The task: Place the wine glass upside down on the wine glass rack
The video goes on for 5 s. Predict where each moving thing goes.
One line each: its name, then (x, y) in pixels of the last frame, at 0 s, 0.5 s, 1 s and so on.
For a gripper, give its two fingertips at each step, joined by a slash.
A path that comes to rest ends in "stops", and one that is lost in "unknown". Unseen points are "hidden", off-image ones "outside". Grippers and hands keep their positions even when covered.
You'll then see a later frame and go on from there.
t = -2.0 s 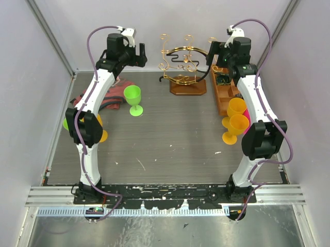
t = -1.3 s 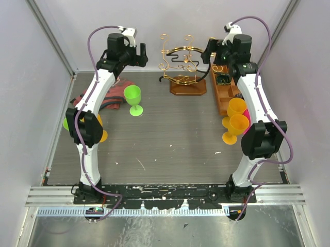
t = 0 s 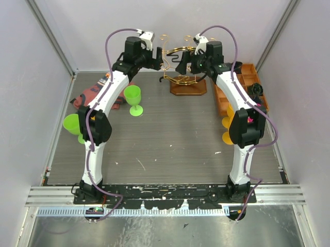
gold wire glass rack with wooden base: (187, 72) (186, 73) (184, 75) (177, 81) (176, 86) (178, 94) (179, 99) stops
robot's left gripper: (148, 58)/(163, 62) (150, 64)/(164, 70) (152, 66)/(167, 73) (161, 75)/(174, 84) (162, 85)/(176, 94) (166, 96)/(180, 107) (165, 102)/(179, 114) (160, 99)/(173, 112) (140, 86)/(157, 98) (112, 63)/(131, 66) (115, 70)/(133, 72)
robot's right gripper: (176, 70)/(189, 67) (175, 74)/(188, 70) (176, 77)/(189, 73) (177, 81)/(190, 76) (178, 85)/(190, 81) (182, 95)/(195, 89) (184, 100)/(197, 93) (187, 99)/(202, 90) (196, 88)/(213, 78) (217, 72)/(238, 70) (234, 89)/(250, 90)

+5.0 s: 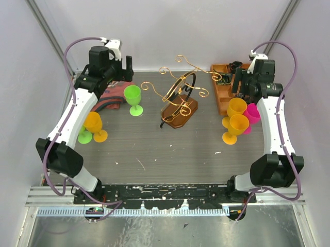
orange plastic wine glass: (234, 112) (234, 112) (234, 112) (230, 109) (224, 104) (230, 80) (241, 66) (228, 44) (188, 46) (160, 54) (153, 56)
robot's left gripper: (115, 70)/(133, 72) (113, 69)/(131, 72) (110, 68)/(127, 70) (109, 68)/(126, 69) (109, 69)/(126, 69) (109, 61)/(126, 59) (102, 57)/(118, 50) (112, 47)/(124, 36) (115, 45)/(122, 31) (128, 41)/(128, 26) (134, 48)/(135, 33)
robot's right gripper: (234, 88)/(250, 90) (236, 95)/(247, 94) (235, 100)/(245, 99) (237, 103)/(238, 103) (232, 98)/(232, 98) (240, 75)/(240, 75) (251, 62)/(251, 62) (239, 40)/(239, 40) (197, 41)/(197, 41) (171, 50)/(171, 50) (162, 53)/(163, 53)

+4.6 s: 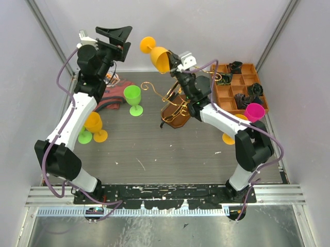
orange plastic wine glass: (157, 55) (152, 56) (147, 57) (146, 57) (147, 55) (144, 46) (142, 49) (146, 58) (157, 63) (162, 68) (164, 71)
robot's left gripper: (130, 42)/(130, 27) (135, 51)/(137, 35) (143, 56)/(144, 42) (141, 52)/(142, 47) (141, 49)/(142, 47) (139, 37)/(139, 36) (135, 27)/(135, 27) (143, 48)/(144, 48) (156, 53)/(156, 53) (162, 58)/(162, 59) (165, 62)/(165, 62)
robot's right gripper: (168, 51)/(168, 51) (162, 52)/(162, 52) (156, 52)/(156, 52) (154, 53)/(154, 53) (153, 53)/(154, 53) (153, 60)/(160, 54) (165, 60)/(181, 51) (183, 58)/(202, 49) (184, 61)/(202, 52) (185, 64)/(203, 55) (185, 66)/(204, 56)

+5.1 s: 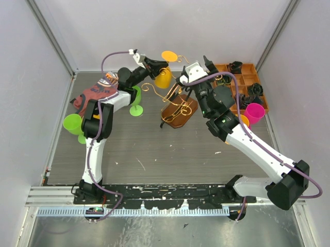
gold wire glass rack with wooden base: (179, 100) (179, 100) (180, 104) stops
orange plastic wine glass: (164, 72) (166, 74) (166, 79) (167, 83) (167, 81) (168, 80) (166, 80) (164, 80) (162, 80) (161, 78) (162, 78)
robot's left gripper: (167, 62)/(167, 63) (168, 64)/(168, 64) (168, 70)/(168, 70) (170, 73)/(170, 73) (171, 71)/(171, 71) (171, 71)/(171, 71) (171, 70)/(171, 71) (165, 70)/(166, 70) (163, 70)/(164, 70) (163, 67)/(163, 67) (161, 67)/(161, 67)

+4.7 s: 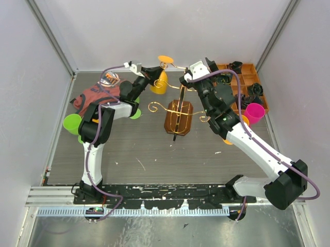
orange plastic wine glass: (160, 77) (163, 78) (166, 78) stops
green plastic wine glass: (131, 103) (131, 104) (131, 104) (131, 105) (131, 105) (131, 105) (131, 105) (129, 100) (121, 82) (122, 59) (131, 52)
robot's left gripper: (162, 66)/(162, 66) (161, 68)/(161, 68) (158, 70)/(162, 73) (156, 68)/(161, 72) (142, 62)/(154, 67) (117, 76)/(135, 80) (116, 92)/(133, 96) (119, 98)/(128, 99) (118, 96)/(118, 96) (102, 49)/(102, 49) (122, 54)/(122, 54)
robot's right gripper: (187, 67)/(205, 58) (188, 67)/(206, 58) (185, 66)/(204, 56) (191, 56)/(212, 49) (192, 59)/(214, 54) (189, 62)/(209, 56) (190, 64)/(211, 60) (192, 67)/(213, 63) (190, 67)/(210, 63) (175, 63)/(193, 57) (165, 66)/(179, 59)

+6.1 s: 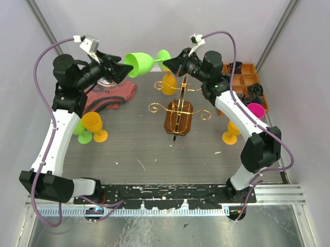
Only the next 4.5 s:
green plastic wine glass: (145, 63) (150, 58) (149, 81) (140, 85) (137, 87) (137, 87) (140, 90) (134, 90) (140, 96) (147, 102)
robot's left gripper: (122, 58)/(133, 66) (125, 71)/(136, 82) (132, 58)/(139, 68) (141, 67)/(144, 73) (146, 73)/(148, 76) (149, 76)/(149, 76) (150, 78)/(150, 78) (139, 77)/(139, 77) (141, 82)/(141, 82) (148, 90)/(148, 90)
robot's right gripper: (164, 62)/(164, 62) (173, 45)/(173, 45) (165, 66)/(165, 66) (156, 67)/(156, 66) (153, 68)/(153, 68) (152, 69)/(153, 68) (153, 71)/(157, 63) (163, 69)/(173, 57) (166, 70)/(176, 57) (171, 71)/(182, 59)

